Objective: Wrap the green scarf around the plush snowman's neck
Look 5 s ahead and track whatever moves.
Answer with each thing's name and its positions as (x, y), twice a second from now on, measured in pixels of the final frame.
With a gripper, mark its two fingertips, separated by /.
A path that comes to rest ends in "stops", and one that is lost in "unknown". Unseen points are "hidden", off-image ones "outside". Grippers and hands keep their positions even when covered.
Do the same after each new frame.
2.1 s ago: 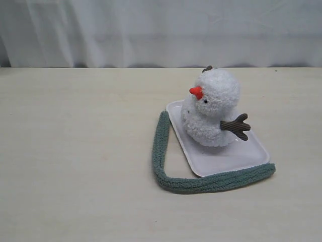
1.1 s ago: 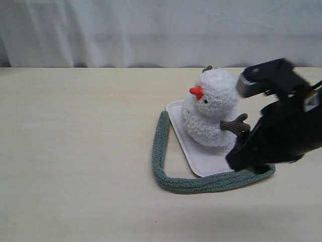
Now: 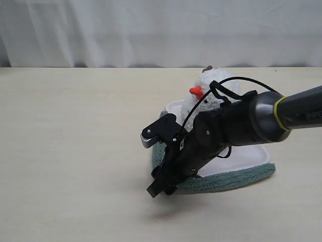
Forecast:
green scarf: (196, 169) (199, 165) (204, 136) (210, 75) (187, 69) (204, 77) (213, 82) (209, 74) (206, 74) (208, 89) (209, 98)
robot's right gripper: (156, 188)/(176, 170) (166, 182)/(169, 180) (166, 127)/(168, 126) (192, 19)/(194, 16) (162, 30)/(164, 28) (210, 39)/(212, 37) (227, 66)/(228, 64) (221, 63)/(223, 61) (180, 27)/(182, 25) (202, 49)/(203, 47) (210, 63)/(217, 54)

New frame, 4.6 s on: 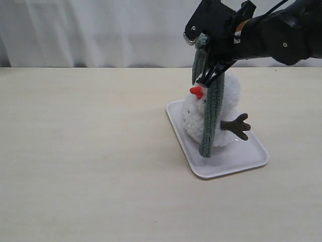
green scarf: (208, 92) (209, 100) (214, 105) (219, 109) (219, 109) (220, 109) (219, 109) (218, 104) (219, 98) (224, 104) (224, 106)
robot's right gripper: (202, 52)/(203, 50) (212, 65)/(222, 53) (210, 77)/(234, 64) (211, 72)/(236, 63) (224, 71)/(226, 70) (219, 74)/(239, 67) (219, 88)/(232, 84) (222, 75)/(225, 74) (225, 70)/(227, 69) (240, 75)/(242, 73) (237, 87)/(240, 85)

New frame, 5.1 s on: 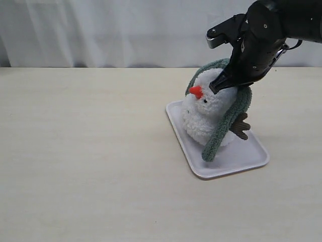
robot's right gripper: (237, 86)/(239, 85) (236, 88)/(255, 78) (238, 84)/(255, 77) (227, 110)/(229, 110) (230, 99)/(232, 98) (238, 115)/(239, 114) (230, 123)/(231, 122) (230, 117)/(232, 116) (230, 115)/(231, 114) (227, 124)/(229, 123) (221, 109)/(238, 101)

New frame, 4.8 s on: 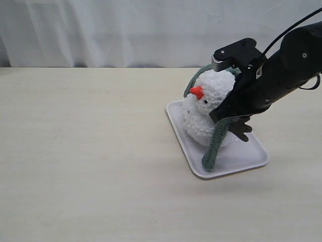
green scarf: (223, 111) (223, 111) (223, 111) (221, 112) (210, 115) (198, 118) (192, 114) (189, 109) stops
white plush snowman: (213, 108) (213, 108) (212, 108) (210, 109) (203, 114) (195, 118) (190, 118) (189, 115) (191, 112) stops
white rectangular tray: (217, 138) (217, 138) (217, 138) (216, 138) (210, 139) (203, 139) (194, 136) (189, 135) stops
robot's right gripper: (227, 114)/(232, 111) (207, 94)/(243, 78) (196, 92)/(232, 80) (194, 97)/(226, 87) (203, 100)/(218, 92) (196, 120)/(199, 103) (197, 120)/(193, 103) (197, 116)/(194, 85) (201, 116)/(204, 82) (182, 93)/(187, 89) (175, 67)/(177, 66)

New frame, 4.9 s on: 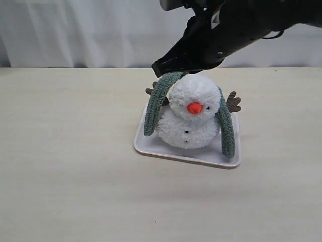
green scarf: (190, 107) (190, 107) (189, 109) (191, 110) (193, 111) (194, 114) (195, 115) (196, 117) (197, 120) stops
white plush snowman: (191, 112) (191, 112) (191, 113) (193, 114) (194, 115) (196, 117) (197, 117) stops
robot's right gripper: (177, 68)/(179, 67) (168, 67)/(170, 66) (175, 84)/(176, 83) (183, 85)/(184, 84) (153, 64)/(155, 63) (171, 87)/(172, 86) (177, 82)/(178, 81) (179, 93)/(181, 92) (169, 97)/(170, 97) (169, 89)/(178, 85) (167, 118)/(187, 111)

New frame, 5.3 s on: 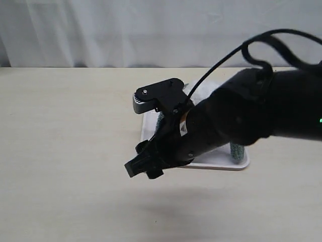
green scarf: (198, 119) (198, 119) (198, 119) (197, 119) (195, 119) (197, 122) (199, 125) (202, 128) stops
robot's right gripper: (140, 165)/(168, 150) (131, 168)/(159, 159) (144, 145)/(170, 140) (139, 139)/(164, 135) (150, 136)/(153, 136) (163, 151)/(165, 151) (189, 162)/(191, 161) (199, 169)/(213, 157) (228, 157)/(256, 149) (223, 153)/(246, 144) (227, 152)/(241, 145)

